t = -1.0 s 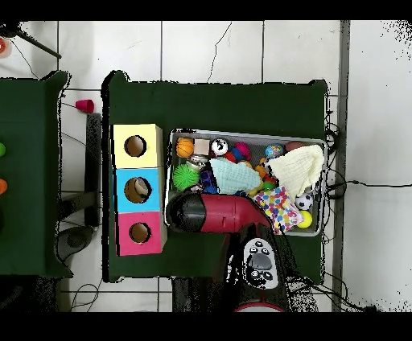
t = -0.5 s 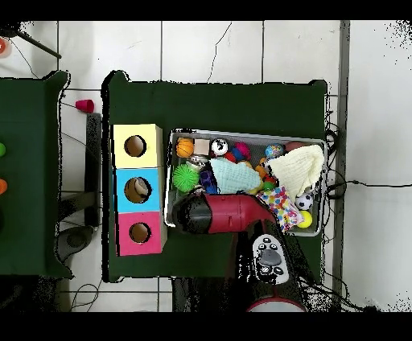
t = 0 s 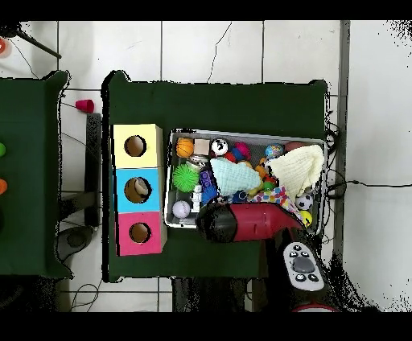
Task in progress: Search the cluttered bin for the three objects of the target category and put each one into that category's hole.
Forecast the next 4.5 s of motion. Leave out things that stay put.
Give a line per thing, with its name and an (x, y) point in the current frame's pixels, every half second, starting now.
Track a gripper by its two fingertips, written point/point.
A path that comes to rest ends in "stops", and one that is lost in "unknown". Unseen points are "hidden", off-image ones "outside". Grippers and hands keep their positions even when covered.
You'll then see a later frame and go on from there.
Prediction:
gripper: (223, 203)/(231, 214) (224, 213)/(231, 222) (215, 209)/(223, 218) (215, 210)/(222, 219) (216, 213)/(217, 214) (212, 212)/(213, 213) (215, 223)/(216, 224) (207, 229)/(208, 231) (178, 211)/(179, 212) (165, 193)/(166, 194)

